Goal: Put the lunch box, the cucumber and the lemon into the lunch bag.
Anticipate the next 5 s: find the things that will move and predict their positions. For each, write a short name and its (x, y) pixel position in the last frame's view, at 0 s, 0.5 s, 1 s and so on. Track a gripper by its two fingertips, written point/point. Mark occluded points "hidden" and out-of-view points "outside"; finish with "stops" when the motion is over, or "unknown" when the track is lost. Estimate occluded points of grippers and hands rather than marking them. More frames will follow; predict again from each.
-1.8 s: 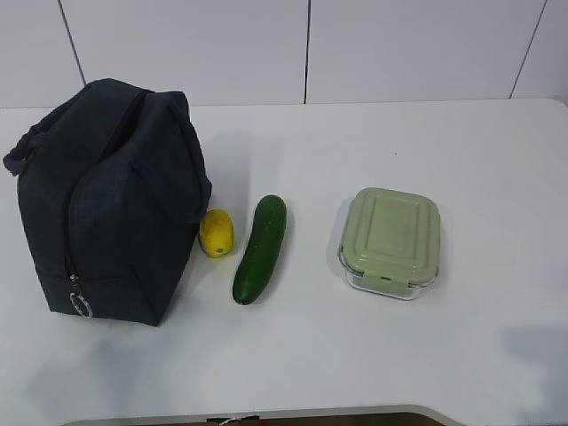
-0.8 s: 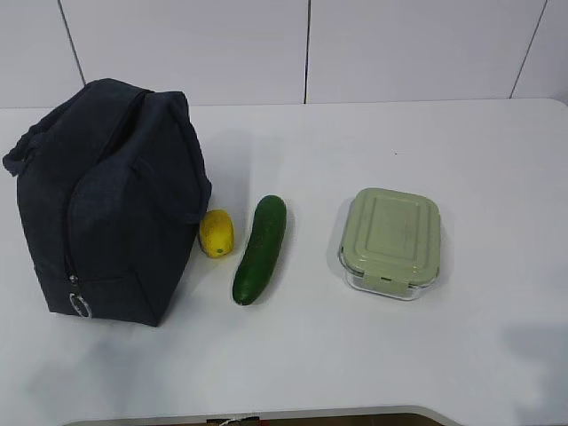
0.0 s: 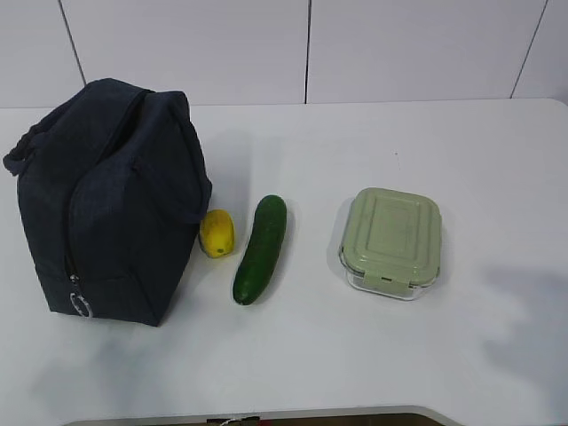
robot's right gripper: outside outside outside outside (516, 255)/(552, 265) (439, 247)/(461, 261) (435, 226)/(448, 245) (437, 217)/(452, 235) (439, 212)/(459, 235) (434, 209)/(464, 238) (424, 222)/(452, 250)

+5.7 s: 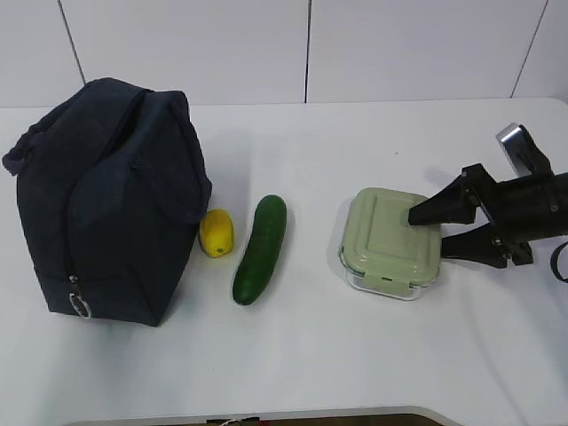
green-lidded glass lunch box: (390, 242) (387, 242) (385, 241) (383, 241) (378, 241) (374, 243) (373, 243) (369, 232) (367, 208) (337, 152) (268, 74)
robot's right gripper: (410, 221)/(433, 249) (400, 224)/(419, 254) (399, 226)/(417, 256) (393, 229)/(413, 257) (393, 229)/(411, 255) (393, 232)/(407, 252) (392, 233)/(404, 252) (388, 223)/(399, 245) (394, 193)/(405, 215) (354, 156)/(365, 180) (292, 58)/(303, 88)

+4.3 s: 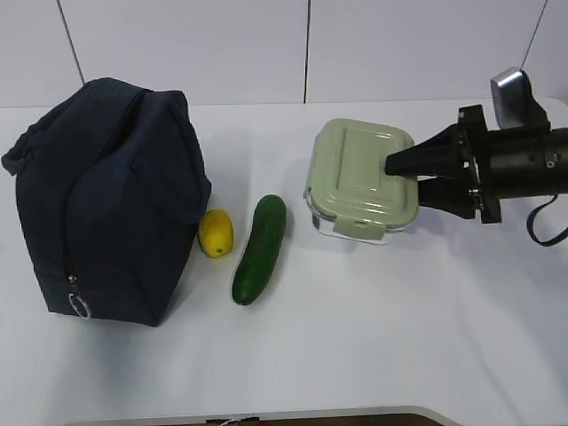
navy lunch bag: (110, 202) (110, 202) (110, 202) (108, 192) (102, 155) (96, 119) (125, 123) (137, 136) (133, 153) (132, 173) (135, 174)
green-lidded glass lunch box: (362, 179) (293, 102) (238, 66) (207, 73) (197, 73) (189, 76) (175, 104) (164, 113) (160, 134) (153, 155) (152, 158)
robot's left gripper: outside outside (10, 133)/(33, 127) (68, 148)/(92, 141) (87, 140)/(87, 140) (98, 30)/(99, 30) (141, 24)/(141, 23) (163, 62)/(163, 61) (155, 91)/(156, 91) (161, 112)/(161, 112) (152, 115)/(152, 115)
robot's right gripper: (383, 170)/(394, 193) (307, 96)/(318, 123) (274, 34)/(287, 67) (231, 53)/(248, 85) (220, 53)/(238, 85) (223, 60)/(242, 90) (197, 91)/(218, 119) (181, 97)/(201, 122) (178, 116)/(196, 140) (167, 143)/(186, 165) (169, 143)/(189, 166)

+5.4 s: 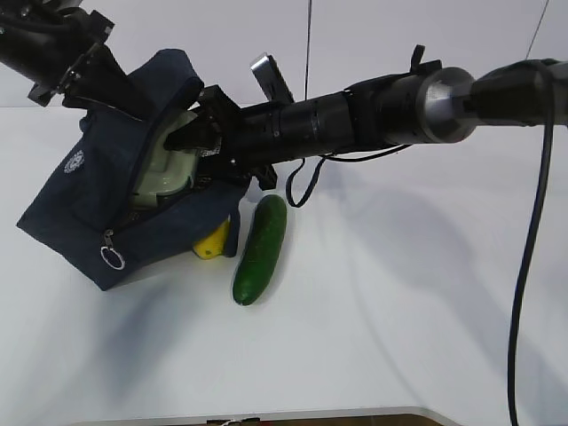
navy lunch bag: (134, 176) (132, 176) (129, 174) (127, 173) (126, 170) (125, 171) (124, 171) (124, 171) (124, 171) (122, 172) (116, 173)
green-lidded glass lunch box: (151, 159) (149, 182) (147, 189) (144, 192) (145, 191) (144, 191) (143, 192) (143, 192) (143, 192) (140, 191) (133, 190)
green cucumber: (261, 249) (261, 249) (262, 250) (263, 251) (264, 251) (264, 251) (263, 251) (266, 251) (273, 247) (255, 201) (201, 119)
robot's left gripper: (152, 116)/(152, 116) (151, 117)/(151, 117) (135, 114)/(135, 114) (111, 110)/(111, 110) (119, 99)/(119, 99) (118, 100)/(118, 100) (117, 103)/(117, 103) (116, 103)/(117, 103) (116, 104)/(116, 103) (110, 112)/(110, 112) (107, 115)/(107, 115)
robot's right gripper: (169, 143)/(189, 167) (165, 146)/(189, 173) (169, 151)/(192, 179) (191, 162)/(218, 184) (252, 212)/(287, 222) (260, 214)/(298, 217) (252, 230)/(290, 233) (243, 245)/(281, 243) (256, 260)/(284, 257) (243, 210)/(270, 208) (185, 114)/(214, 120)

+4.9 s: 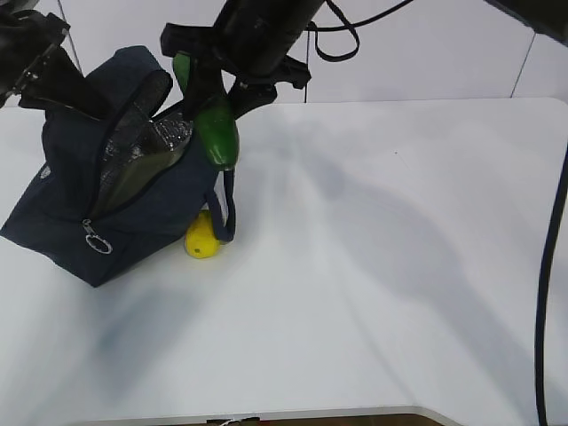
navy lunch bag: (115, 174) (120, 171) (120, 170) (121, 169) (128, 162) (135, 156) (146, 144) (159, 117) (122, 105) (94, 121) (80, 135)
green-lidded glass lunch box: (133, 190) (135, 190) (135, 190) (137, 189) (147, 186) (156, 183) (169, 174) (181, 147) (145, 135) (114, 151) (97, 166)
green cucumber: (208, 111) (167, 149) hidden hidden hidden hidden hidden hidden hidden hidden hidden
yellow lemon: (204, 234) (205, 235) (205, 235) (205, 235) (209, 234) (214, 234) stops
robot's left gripper: (107, 115)/(107, 115) (115, 105)/(116, 104) (116, 104)/(116, 104) (116, 104)/(116, 104) (129, 84)/(129, 83) (133, 75)/(134, 75) (145, 46)/(145, 46) (145, 3)/(145, 3) outside (73, 17)/(73, 17) (49, 47)/(49, 47)
robot's right gripper: (189, 115)/(219, 120) (152, 155)/(179, 165) (130, 139)/(163, 158) (136, 150)/(172, 168) (161, 87)/(200, 101) (255, 71)/(295, 68) (308, 120)/(350, 114) (305, 120)/(347, 114) (291, 128)/(334, 125) (218, 175)/(259, 177) (198, 196)/(236, 201)

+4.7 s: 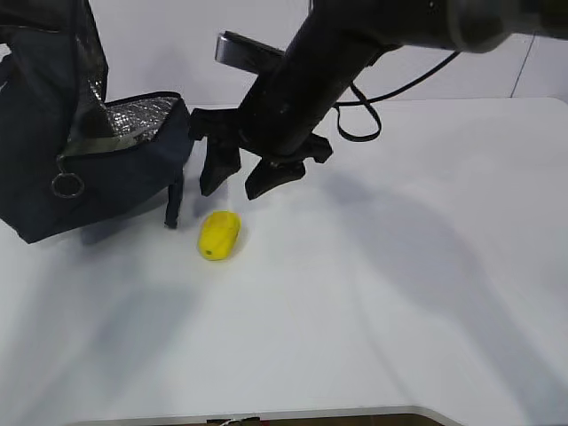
navy lunch bag: (82, 131) (79, 138) (77, 144) (75, 149) (75, 149) (75, 149) (75, 149) (74, 151) stops
green-lidded glass lunch box: (99, 162) (95, 168) (91, 173) (87, 178) stops
yellow lemon: (218, 235) (217, 236) (215, 236) (214, 236) (214, 236) (214, 236) (214, 238) (189, 192) (157, 130) (120, 99) (101, 137)
robot's left gripper: (61, 28)/(61, 27) (47, 53)/(47, 53) (44, 57)/(45, 56) (43, 58)/(43, 57) (43, 58)/(43, 58) (43, 58)/(43, 58) (43, 58)/(43, 58) (43, 58)/(43, 58) (39, 67)/(40, 66) stops
robot's right gripper: (207, 187)/(246, 191) (194, 194)/(232, 200) (196, 213)/(233, 220) (203, 224)/(238, 229) (185, 217)/(231, 223) (185, 232)/(230, 235) (192, 241)/(228, 243) (196, 247)/(224, 247) (172, 153)/(202, 154) (101, 89)/(131, 103) (85, 92)/(121, 113)

